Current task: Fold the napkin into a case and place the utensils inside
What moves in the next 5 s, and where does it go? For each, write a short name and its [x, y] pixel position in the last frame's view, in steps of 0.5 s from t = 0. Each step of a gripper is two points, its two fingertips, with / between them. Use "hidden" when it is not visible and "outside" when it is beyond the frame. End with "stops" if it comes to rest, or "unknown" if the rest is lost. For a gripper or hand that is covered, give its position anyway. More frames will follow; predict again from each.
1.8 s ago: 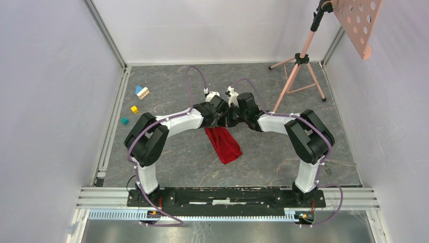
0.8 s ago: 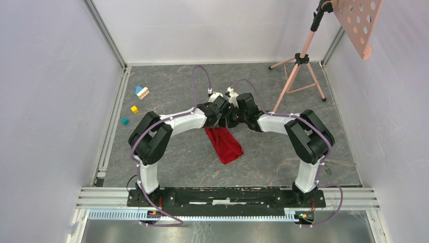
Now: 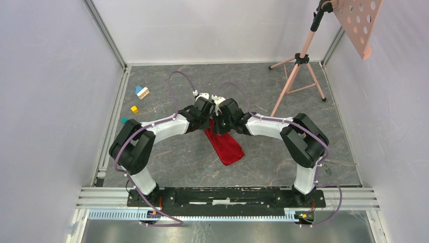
robot's right gripper: [214, 131]/[214, 131] [213, 132]/[214, 132] [208, 129]/[212, 126] [209, 127]/[209, 127] [209, 126]/[209, 126] [207, 126]/[207, 126] [206, 128]/[207, 128] [207, 129]/[207, 128] [207, 128]/[207, 128] [206, 128]/[206, 128] [202, 127]/[202, 127]

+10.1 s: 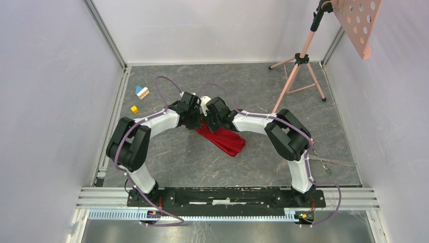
robot's left gripper: [202, 127]/[202, 127] [202, 127]/[202, 127] [201, 130]/[201, 130] [200, 129]/[200, 129] [200, 130]/[203, 129] [196, 126]/[200, 124] [201, 129]/[202, 128] [202, 129]/[202, 129] [202, 129]/[202, 129] [201, 129]/[201, 129] [194, 133]/[200, 130]
robot's right gripper: [208, 127]/[210, 125] [207, 128]/[207, 128] [203, 130]/[203, 130] [204, 131]/[204, 131] [204, 131]/[204, 131] [205, 131]/[205, 131] [205, 132]/[205, 132] [205, 132]/[206, 131] [216, 138]/[220, 134] [219, 143]/[221, 140] [220, 141]/[220, 141]

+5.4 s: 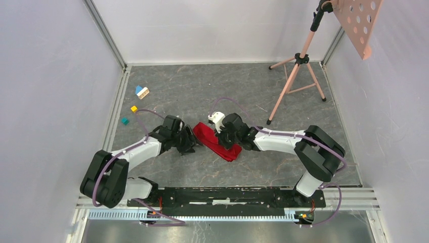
robot's left gripper: [195, 150]/[202, 145] [205, 150]/[206, 149] [207, 151]/[207, 150] [206, 151]/[206, 150] [190, 133]/[200, 127] [192, 137]/[204, 132] [195, 136]/[200, 135] [195, 135]/[196, 134] [193, 136]/[198, 134] [184, 130]/[194, 125] [190, 130]/[192, 128]
robot's right gripper: [219, 143]/[219, 143] [217, 147]/[217, 147] [215, 149]/[215, 149] [212, 151]/[212, 151] [212, 151]/[212, 151] [211, 151]/[211, 151] [211, 151]/[211, 151] [210, 154]/[213, 151] [214, 158]/[215, 157] [203, 148]/[208, 143] [197, 137]/[198, 136]

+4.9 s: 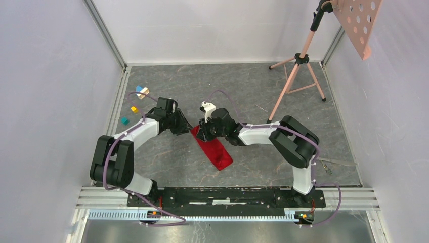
red cloth napkin: [212, 147] [212, 147] [212, 147] [212, 147] [212, 147] [213, 146] [206, 152] [194, 163] [205, 157] [209, 154] [207, 153]
robot's left gripper: [189, 130]/[192, 128] [193, 130]/[193, 129] [194, 131]/[195, 131] [179, 128]/[185, 125] [176, 132]/[182, 128] [175, 132]/[181, 128] [173, 133]/[179, 129] [171, 131]/[177, 127] [175, 132]/[182, 128] [192, 133]/[197, 130] [195, 134]/[199, 132]
robot's right gripper: [197, 136]/[199, 135] [199, 135]/[199, 135] [199, 136]/[201, 135] [199, 149]/[208, 141] [204, 151]/[211, 143] [207, 145]/[207, 145] [200, 149]/[200, 149] [191, 162]/[191, 162] [205, 152]/[206, 152] [212, 141]/[217, 137] [209, 174]/[210, 172]

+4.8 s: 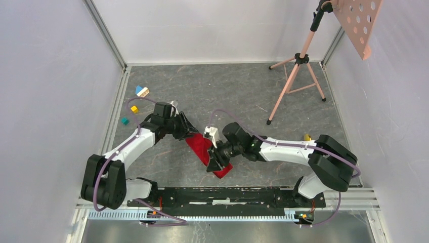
red cloth napkin: [209, 154] [205, 152] [204, 143] [208, 132] [209, 132] [208, 134] stops
robot's left gripper: [194, 135]/[198, 132] [196, 134]/[199, 131] [195, 130]/[198, 128] [191, 126]/[197, 122] [197, 138]/[205, 133] [195, 148]/[203, 144] [192, 150]/[200, 146] [191, 155]/[195, 152] [191, 154]/[195, 152] [192, 153]/[195, 151] [186, 149]/[197, 144]
robot's right gripper: [207, 169]/[209, 165] [211, 179]/[212, 177] [214, 166]/[216, 164] [227, 129]/[231, 127] [221, 121]/[227, 118] [219, 122]/[226, 120] [217, 122]/[222, 121] [206, 121]/[208, 121] [203, 119]/[205, 119] [200, 115]/[202, 115] [202, 114]/[207, 113]

